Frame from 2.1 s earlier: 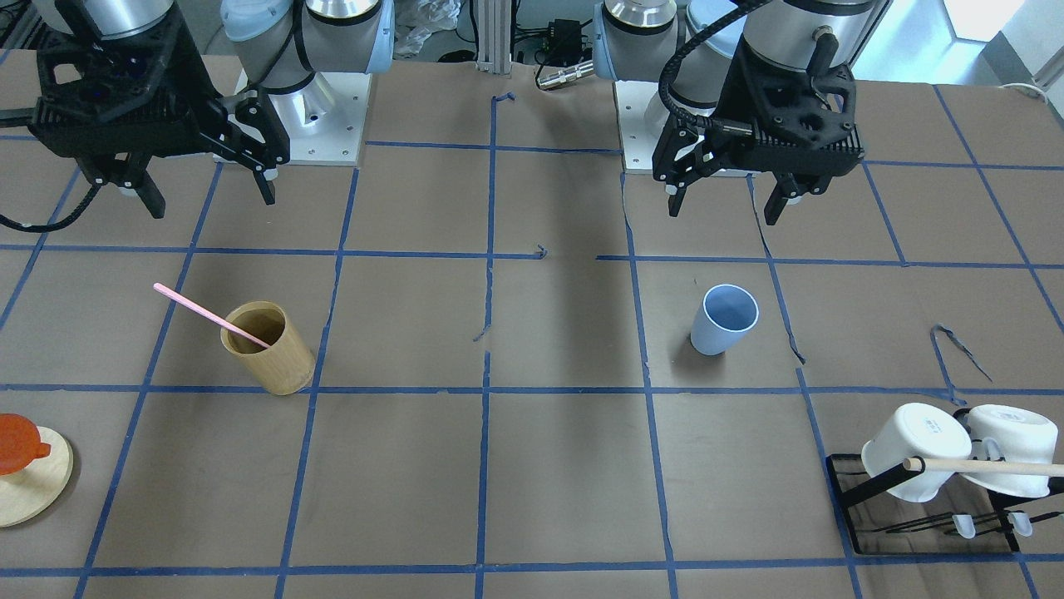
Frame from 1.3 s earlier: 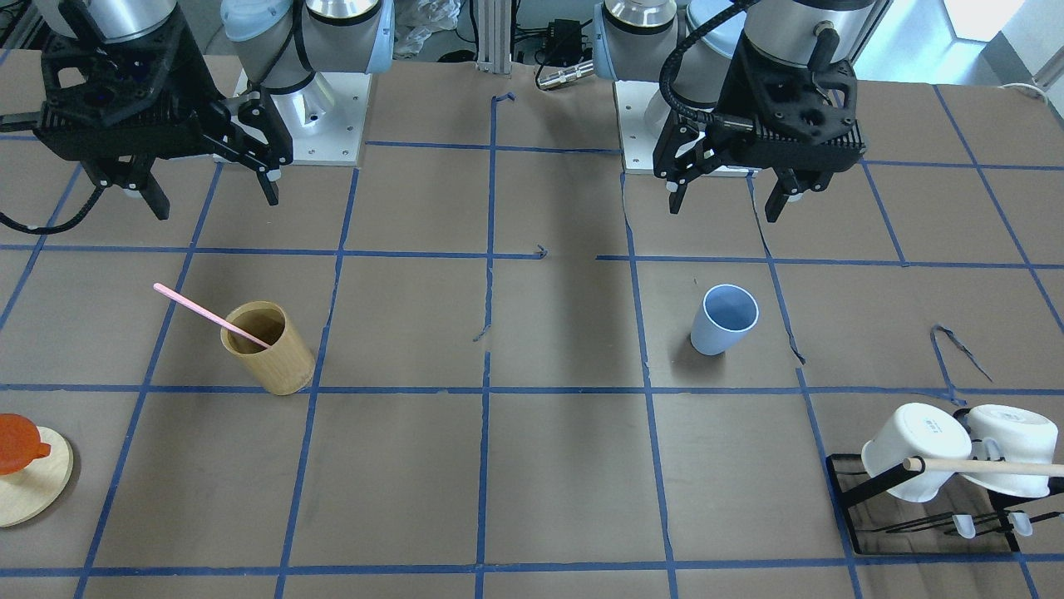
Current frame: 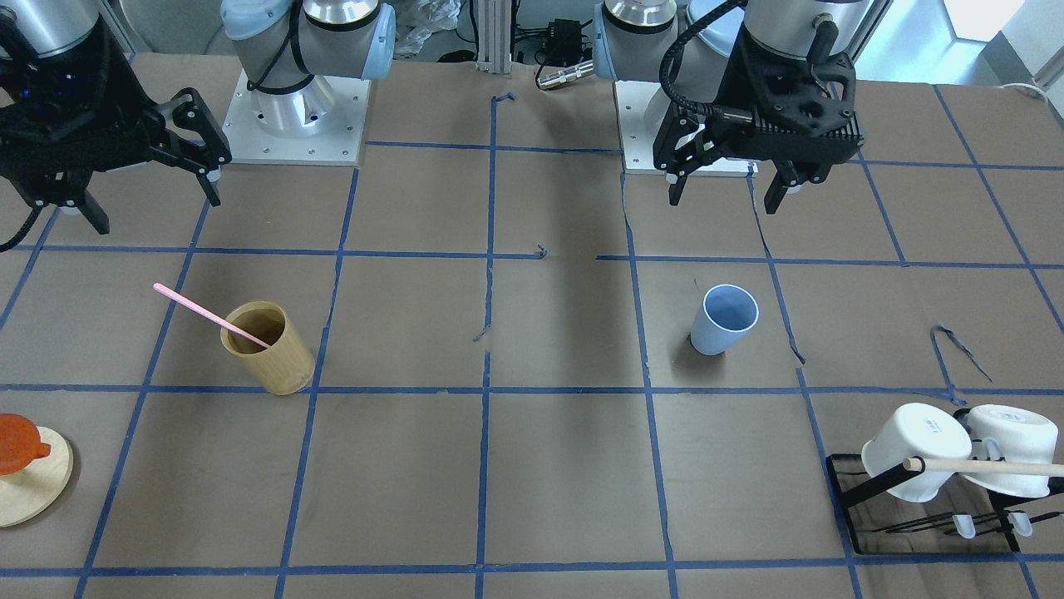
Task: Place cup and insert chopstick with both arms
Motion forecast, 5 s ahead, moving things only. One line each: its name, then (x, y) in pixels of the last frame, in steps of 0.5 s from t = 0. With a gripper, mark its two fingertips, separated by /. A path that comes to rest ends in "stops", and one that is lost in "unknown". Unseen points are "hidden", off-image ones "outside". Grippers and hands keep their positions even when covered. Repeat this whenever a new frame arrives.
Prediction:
light blue cup: (723, 319) (723, 319) (723, 319) (723, 319) (723, 319) (723, 319) (723, 319) (721, 320) (698, 317) (646, 308) (593, 299)
robot's left gripper: (765, 207)/(677, 200) (764, 208)/(677, 202) (762, 210)/(676, 203) (762, 215)/(677, 208) (761, 218)/(678, 212) (763, 245)/(686, 237) (738, 305)/(672, 295) (729, 308)/(669, 300) (718, 306)/(687, 303) (701, 310)/(698, 310) (614, 304)/(611, 304)
robot's right gripper: (213, 201)/(110, 226) (214, 200)/(111, 225) (217, 199)/(115, 225) (222, 196)/(122, 222) (224, 197)/(126, 225) (227, 214)/(134, 247) (204, 226)/(114, 263) (188, 251)/(106, 288) (204, 266)/(130, 307) (203, 274)/(145, 324) (204, 281)/(162, 324)

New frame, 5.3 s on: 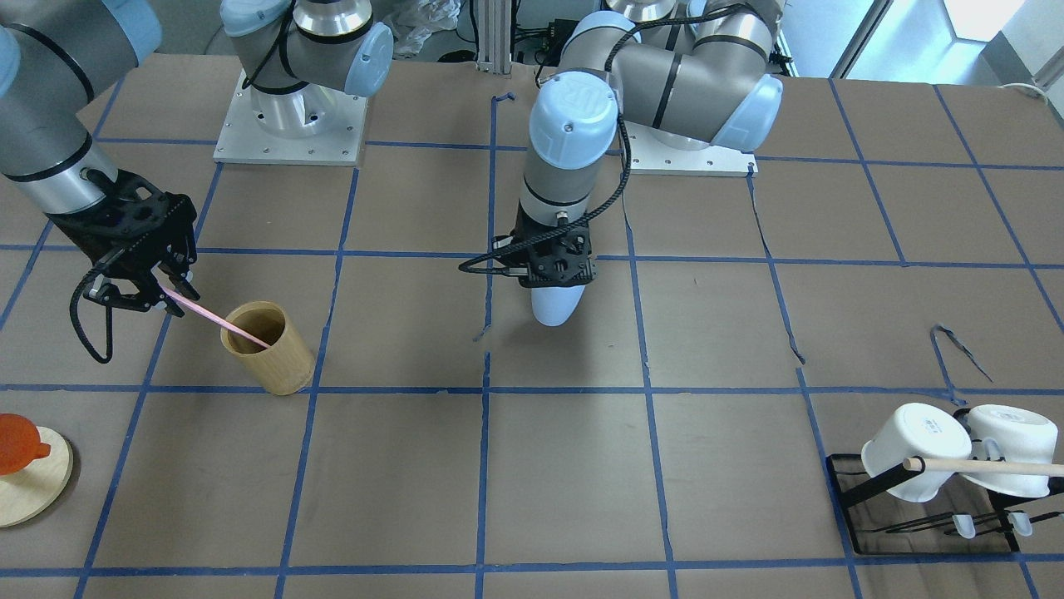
light blue cup: (559, 293) (529, 281) (500, 270) stops
pink chopstick: (224, 324) (218, 323) (212, 320) (223, 286) (214, 265) (224, 251) (343, 230) (401, 225) (446, 223) (490, 221) (489, 229)
tan bamboo cup: (268, 346) (256, 363) (245, 379) (265, 371) (260, 374) (244, 383) stops
robot's left gripper: (540, 280)/(537, 280) (487, 259)/(484, 259) (478, 258)/(474, 258) (496, 263)/(457, 260) (568, 249)/(497, 242) (678, 198)/(600, 194) (748, 183)/(667, 183) stops
robot's right gripper: (195, 296)/(177, 315) (184, 302)/(179, 307) (184, 291)/(179, 296) (187, 251)/(180, 256) (189, 233)/(182, 238) (169, 216)/(162, 221) (318, 189)/(311, 193) (441, 145)/(434, 147) (478, 147)/(472, 150) (484, 168)/(479, 171) (486, 186)/(481, 189)

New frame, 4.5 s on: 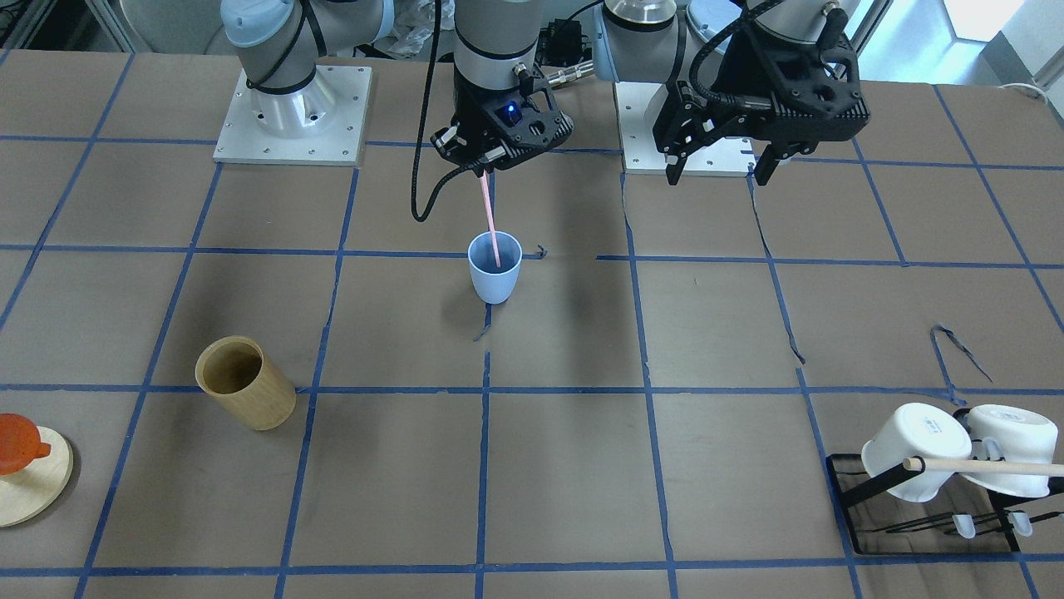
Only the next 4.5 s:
robot's right gripper: (484, 168)/(479, 170) (486, 186)/(481, 188) (495, 188)/(471, 200) (480, 189)/(422, 216) (360, 193)/(269, 214) (267, 195)/(166, 206) (254, 195)/(152, 205) stops

